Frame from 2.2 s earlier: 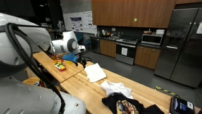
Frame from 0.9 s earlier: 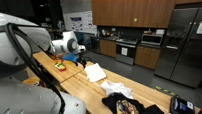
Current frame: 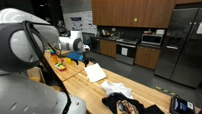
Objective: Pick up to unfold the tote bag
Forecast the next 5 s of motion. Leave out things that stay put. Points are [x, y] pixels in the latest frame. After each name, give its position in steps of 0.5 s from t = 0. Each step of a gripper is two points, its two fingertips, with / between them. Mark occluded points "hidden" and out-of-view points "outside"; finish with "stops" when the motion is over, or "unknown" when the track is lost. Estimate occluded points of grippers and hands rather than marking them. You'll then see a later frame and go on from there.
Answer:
gripper: [86, 68]/[78, 66] [96, 68]/[88, 64] [95, 70]/[87, 69] [93, 69]/[87, 69] [93, 70]/[86, 69] [96, 68]/[91, 68] [102, 68]/[97, 68] [101, 69]/[97, 69] [101, 69]/[97, 69] [100, 69]/[96, 67] [103, 68]/[99, 66]

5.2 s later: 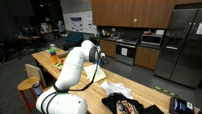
gripper: [103, 67]/[98, 65] [96, 69]/[90, 68] [96, 71]/[91, 72] [97, 70]/[92, 71] [97, 72]/[92, 73] [97, 73]/[95, 73] [97, 72]/[97, 72] [96, 69]/[96, 69] stops

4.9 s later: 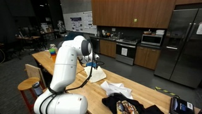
gripper: [97, 69]/[95, 69] [97, 69]/[95, 69] [97, 69]/[95, 69] [97, 69]/[95, 69] [97, 69]/[95, 69] [101, 74]/[95, 75] [100, 73]/[97, 73] [97, 73]/[97, 73] [95, 73]/[95, 73] [93, 73]/[92, 73] [93, 69]/[89, 69]

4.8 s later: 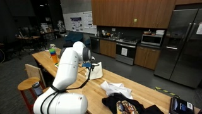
cream canvas tote bag: [94, 71] [94, 71] [94, 71] [94, 71] [95, 71] [96, 70] [97, 68] [97, 67] [97, 67] [98, 67] [102, 67]
gripper: [93, 71]/[90, 71] [91, 66]/[86, 66] [89, 70]/[84, 70] [90, 71]/[86, 71] [89, 71]/[88, 71] [90, 70]/[90, 70] [95, 61]/[95, 61] [98, 56]/[98, 56] [97, 57]/[96, 57] [96, 57]/[96, 57] [101, 57]/[101, 57]

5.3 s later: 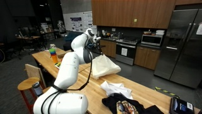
cream canvas tote bag: [104, 67] [104, 67] [105, 66] [107, 67] [102, 66] [98, 65] [93, 64] [93, 65] [91, 66] stops
gripper: [103, 55]/[103, 55] [102, 54]/[102, 54] [105, 54]/[105, 54] [105, 48]/[105, 48] [97, 49]/[97, 49] [94, 51]/[94, 51] [92, 49]/[92, 49] [92, 49]/[92, 49] [87, 51]/[87, 51] [85, 51]/[85, 51] [84, 55]/[83, 55]

